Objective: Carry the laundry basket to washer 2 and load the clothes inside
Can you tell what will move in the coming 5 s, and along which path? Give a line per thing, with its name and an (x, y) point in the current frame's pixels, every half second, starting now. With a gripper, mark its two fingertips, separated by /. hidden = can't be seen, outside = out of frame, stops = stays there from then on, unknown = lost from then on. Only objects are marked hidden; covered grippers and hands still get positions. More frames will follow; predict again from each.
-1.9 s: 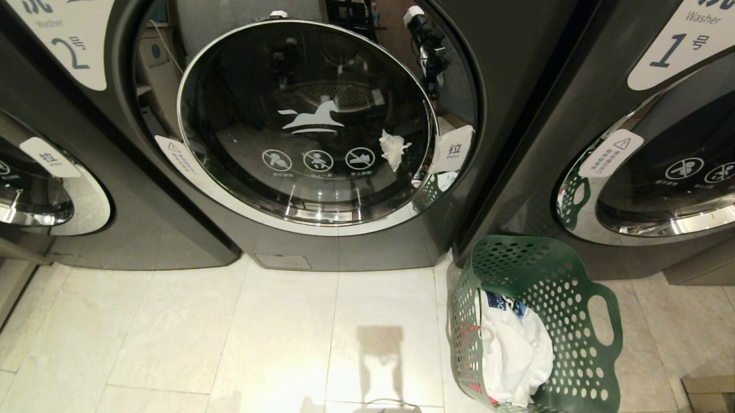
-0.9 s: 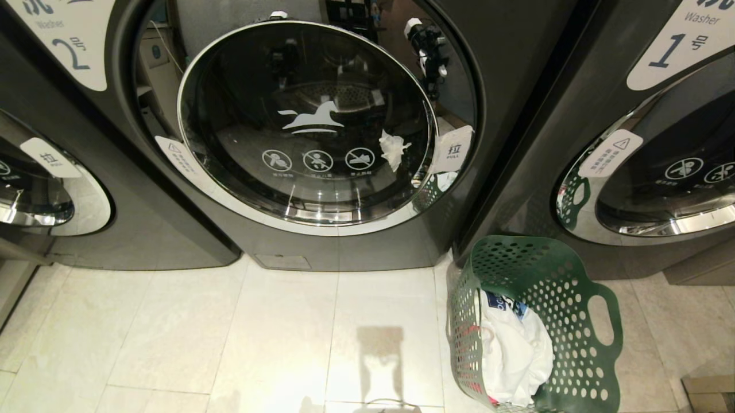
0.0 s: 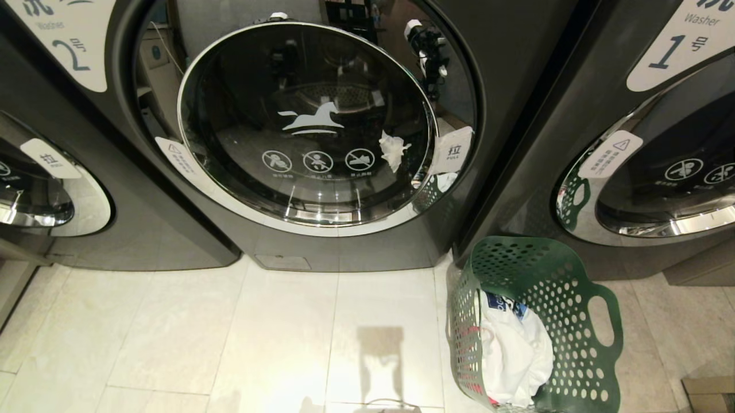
round glass washer door with horse logo: (308, 106) (297, 123) (294, 128) stops

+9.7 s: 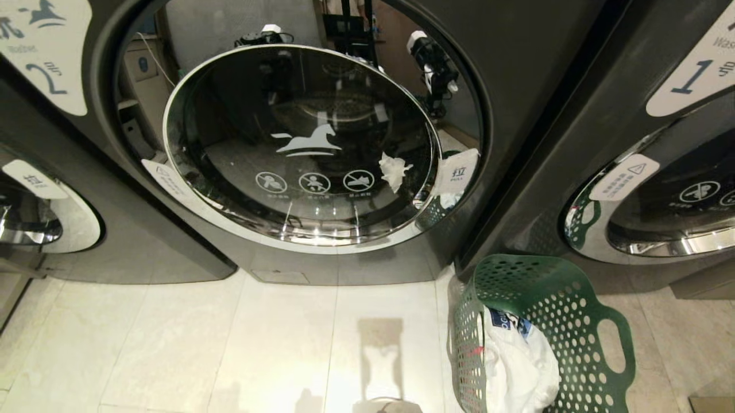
round glass washer door with horse logo: (299, 118) (307, 107) (300, 107) (239, 111) (209, 114) (187, 117) (167, 120) (144, 138) (75, 211) (68, 222) (68, 223)

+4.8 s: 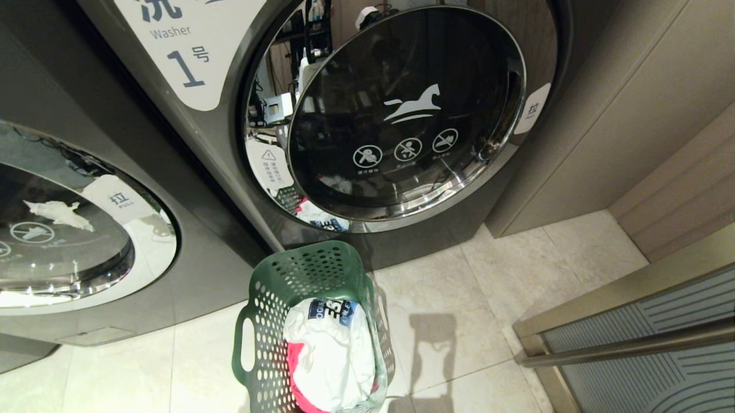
robot's left gripper: outside outside outside/(29, 265) (76, 276)/(121, 257) (96, 247)/(119, 246) (100, 245)/(135, 268) (104, 231)/(137, 253) (105, 218)/(137, 241) (120, 208)/(149, 231) (131, 201)/(159, 225) (129, 205)/(159, 229)

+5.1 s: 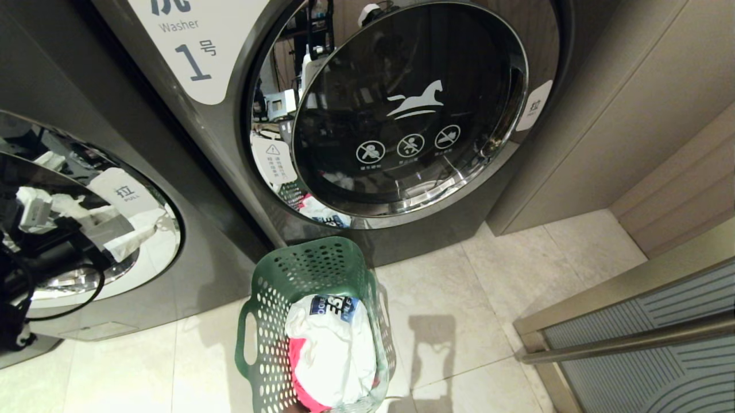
robot's left gripper: (128, 204)/(158, 228) (118, 204)/(150, 229) (106, 204)/(140, 229) (109, 200)/(141, 224) (128, 197)/(158, 222) (147, 196)/(173, 221) (160, 196)/(181, 223) (168, 198)/(186, 227) (169, 199)/(187, 230) (170, 200)/(188, 233) (168, 203)/(187, 236)

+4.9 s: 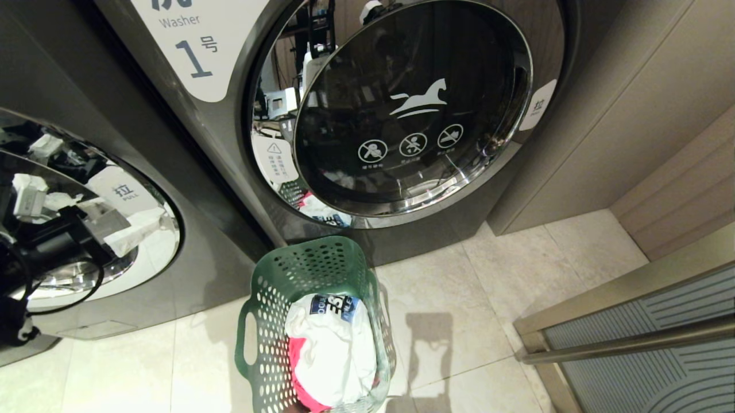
round glass washer door with horse logo: (71, 213) (69, 215) (70, 224) (68, 228) (64, 240) (54, 276) (44, 312) hidden hidden hidden hidden
robot's left gripper: (168, 202)/(187, 235) (166, 208)/(185, 242) (172, 218)/(186, 257) (143, 219)/(159, 255) (79, 230)/(96, 268) outside outside stops

